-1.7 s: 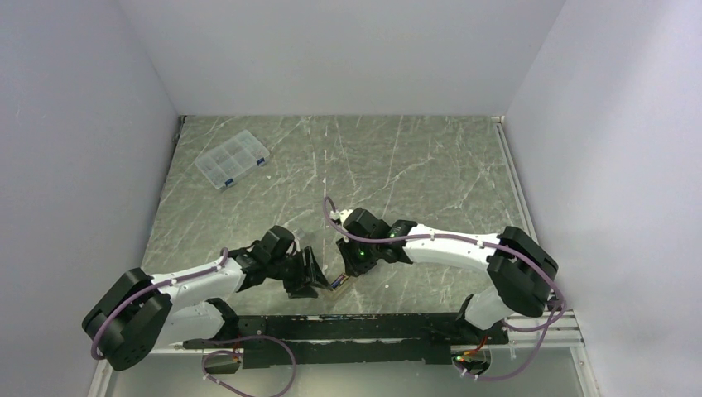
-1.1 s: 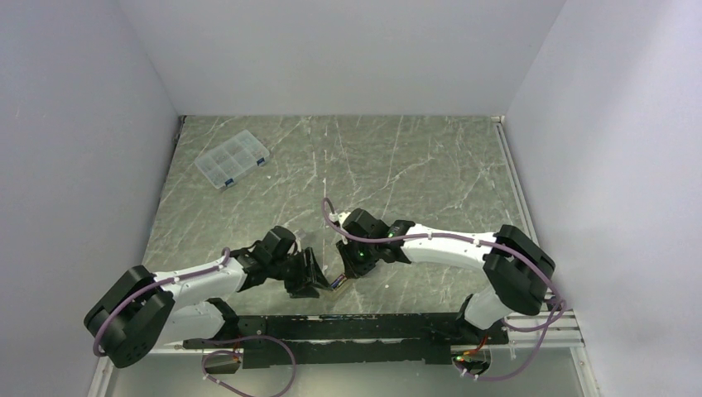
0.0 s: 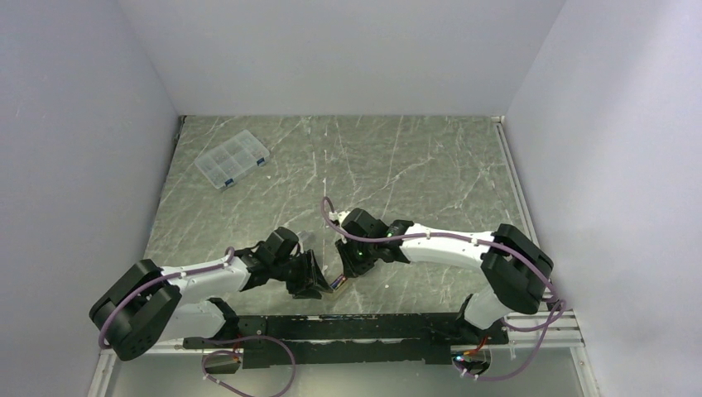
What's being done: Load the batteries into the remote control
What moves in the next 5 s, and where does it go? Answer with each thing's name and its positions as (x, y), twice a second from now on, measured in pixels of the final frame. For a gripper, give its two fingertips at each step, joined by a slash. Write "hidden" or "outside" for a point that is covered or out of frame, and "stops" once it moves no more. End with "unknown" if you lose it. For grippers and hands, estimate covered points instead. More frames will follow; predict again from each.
robot's right gripper: (345, 275)/(348, 273) (343, 272)/(346, 270) (344, 275)/(346, 273) (342, 278)/(343, 277) (343, 278)/(343, 278) (341, 283)/(341, 282) (347, 279)/(348, 277) (347, 260)/(355, 254) (352, 239)/(359, 234) (350, 248)/(358, 242) (350, 253)/(356, 249)

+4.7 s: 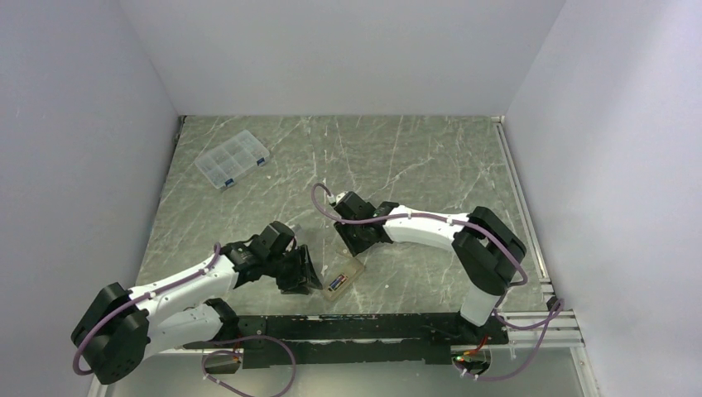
robot's left gripper: (308, 291)/(321, 286) (309, 291)/(322, 286) (309, 291)/(322, 286) (310, 290)/(322, 285) (310, 289)/(323, 285) (310, 289)/(323, 285) (318, 260)/(333, 258) (318, 259)/(333, 258) (327, 261)/(336, 260) (338, 259)/(338, 259) (341, 262)/(341, 262)
robot's right gripper: (351, 251)/(359, 246) (352, 256)/(357, 253) (353, 256)/(357, 253) (351, 254)/(355, 252) (350, 253)/(351, 253) (351, 245)/(351, 245) (355, 251)/(355, 251) (350, 256)/(351, 256) (347, 254)/(347, 254) (348, 252)/(348, 252) (348, 257)/(357, 248)

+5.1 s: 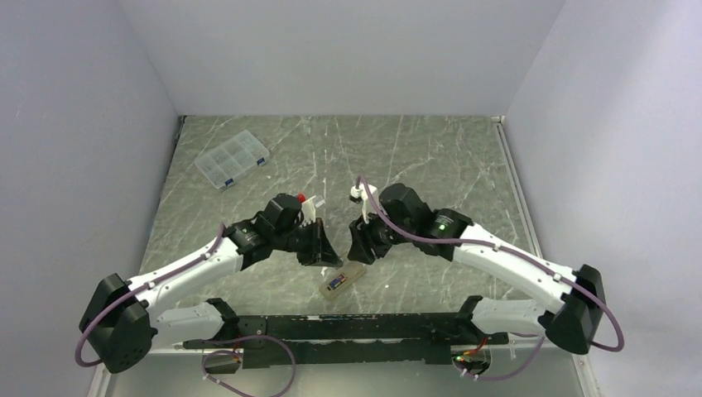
beige battery cover: (343, 263) (347, 266) (346, 267) (342, 268) (341, 268) hidden hidden hidden (371, 260) stops
robot's left gripper: (341, 263)/(341, 263) (342, 269)/(342, 269) (341, 270)/(341, 270) (341, 267)/(341, 267) (340, 267)/(340, 267) (337, 274)/(340, 261) (324, 263)/(332, 254) (306, 260)/(318, 255) stops
robot's right gripper: (349, 257)/(358, 246) (354, 282)/(354, 268) (351, 280)/(350, 270) (345, 273)/(344, 265) (343, 263)/(343, 263) (348, 262)/(348, 261) (357, 244)/(357, 243) (369, 247)/(369, 247) (371, 259)/(371, 259) (371, 260)/(373, 261) (372, 257)/(376, 257)

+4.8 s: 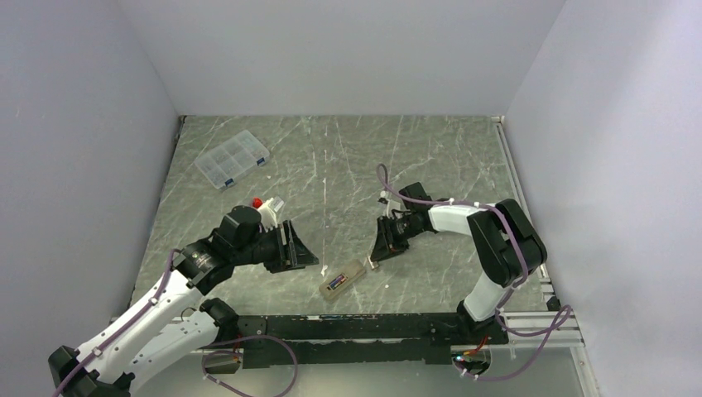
robot's left gripper: (305, 263)/(317, 259) (305, 264)/(317, 260) (308, 271)/(321, 266) (312, 273)/(325, 268) (312, 278)/(323, 275) (317, 281)/(318, 281) (321, 283)/(321, 283) (325, 287)/(325, 287) stops
robot's right gripper: (371, 259)/(374, 259) (378, 247)/(383, 246) (374, 234)/(394, 227) (377, 239)/(398, 236) (369, 268)/(373, 267) (365, 279)/(365, 279) (361, 276)/(362, 276) (353, 269)/(353, 269) (346, 266)/(346, 266) (354, 263)/(355, 262) (370, 251)/(373, 249)

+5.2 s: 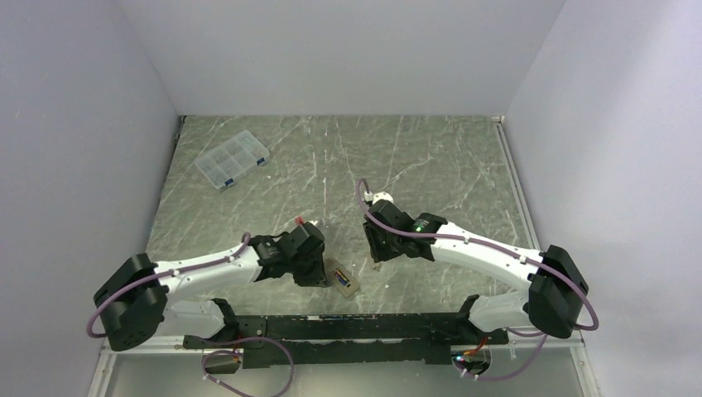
robot's left gripper: (326, 283)/(327, 283) (309, 272)/(321, 271) (298, 272)/(318, 270) (297, 272)/(318, 270) (297, 272)/(318, 270) (299, 271)/(319, 269) (298, 273)/(318, 271) (297, 273)/(319, 271) (294, 267)/(316, 264) (302, 262)/(321, 259) (309, 257)/(325, 253)
robot's right gripper: (373, 254)/(382, 251) (372, 262)/(387, 256) (369, 263)/(383, 257) (370, 266)/(383, 262) (372, 266)/(382, 263) (373, 266)/(381, 263) (374, 268)/(381, 265) (375, 268)/(382, 265) (371, 282)/(377, 278) (363, 290)/(369, 285) (356, 288)/(362, 283)

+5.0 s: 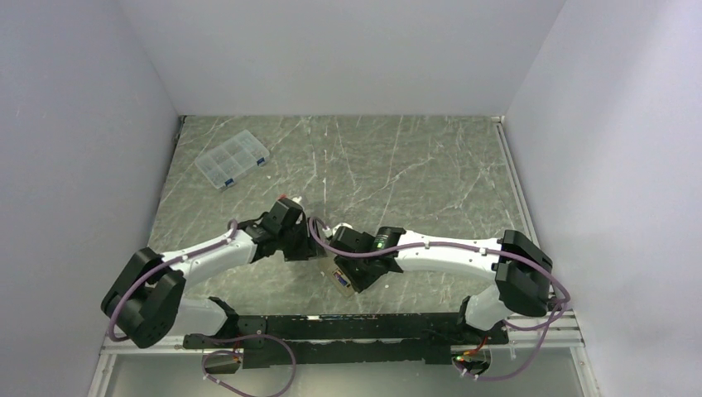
robot's left gripper: (309, 257)/(325, 253) (320, 256)/(331, 254) (324, 260)/(333, 259) (323, 268)/(332, 266) (312, 268)/(324, 265) (296, 276)/(310, 271) stops

